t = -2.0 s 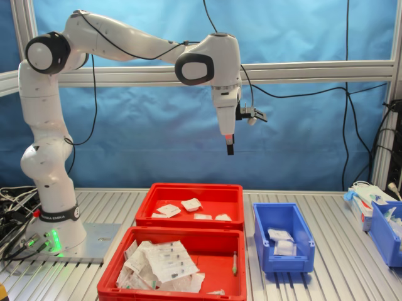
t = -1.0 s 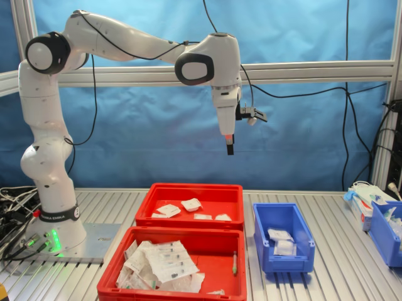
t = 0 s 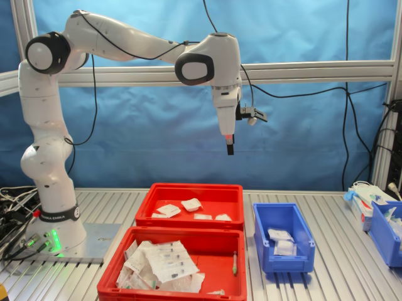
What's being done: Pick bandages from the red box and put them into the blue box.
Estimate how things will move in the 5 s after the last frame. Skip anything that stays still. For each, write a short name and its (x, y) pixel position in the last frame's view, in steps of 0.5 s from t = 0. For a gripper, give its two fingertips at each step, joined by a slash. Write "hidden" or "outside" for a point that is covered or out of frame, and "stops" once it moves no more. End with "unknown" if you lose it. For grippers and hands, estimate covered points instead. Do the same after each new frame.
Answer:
gripper: (231, 150)/(232, 140) (231, 150)/(232, 140) (229, 153)/(230, 143) (233, 168)/(233, 157) (224, 186)/(222, 176) (213, 194)/(210, 184) (208, 202)/(204, 193) (203, 202)/(198, 193) (201, 200)/(194, 192) (198, 206)/(191, 198) (196, 207)/(188, 200)

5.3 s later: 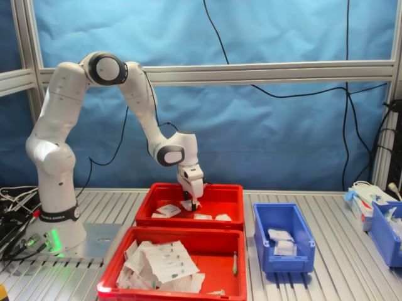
white bandage packet: (191, 204) (191, 204) (194, 204) (200, 201) (216, 175) (239, 157) (256, 164) (267, 174) (278, 184) (285, 210) (290, 248)
gripper: (195, 207)/(188, 200) (194, 206)/(189, 201) (193, 205)/(191, 203) (201, 205)/(200, 203) (215, 174)/(214, 172) (239, 156)/(239, 154) (259, 167)/(260, 166) (271, 179)/(271, 177) (281, 186)/(281, 185) (284, 186)/(284, 185) (286, 184)/(286, 181)

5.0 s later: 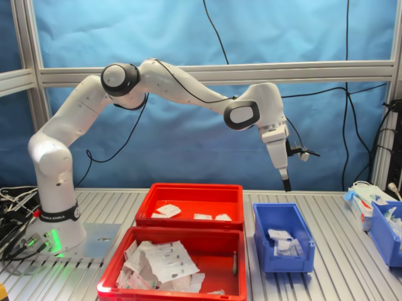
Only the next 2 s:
gripper: (286, 184)/(286, 181) (287, 184)/(287, 179) (288, 175)/(288, 168) (278, 155)/(277, 147) (253, 146)/(252, 137)

